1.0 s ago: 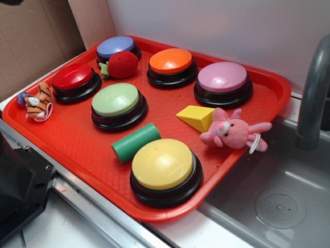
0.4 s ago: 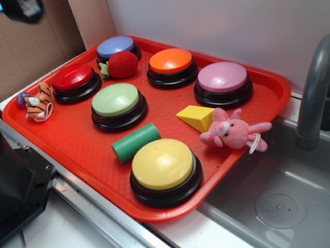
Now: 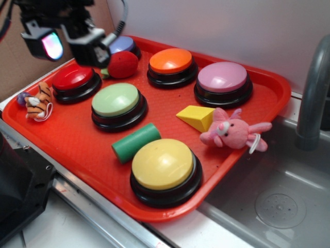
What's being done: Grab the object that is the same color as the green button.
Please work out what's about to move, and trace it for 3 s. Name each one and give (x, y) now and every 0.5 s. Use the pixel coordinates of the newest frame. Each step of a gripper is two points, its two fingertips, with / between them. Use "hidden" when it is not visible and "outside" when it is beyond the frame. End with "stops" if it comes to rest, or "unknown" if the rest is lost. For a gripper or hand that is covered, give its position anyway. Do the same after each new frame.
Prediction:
green cylinder block: (137, 143) (137, 143) (137, 143) (135, 142) (130, 138) (124, 135) (105, 87)
robot's right gripper: (60, 59)/(96, 63) (108, 100)/(150, 102) (128, 125)/(169, 128) (133, 138)/(174, 141) (135, 142)/(167, 143) (123, 134)/(156, 137) (112, 83)/(143, 89)

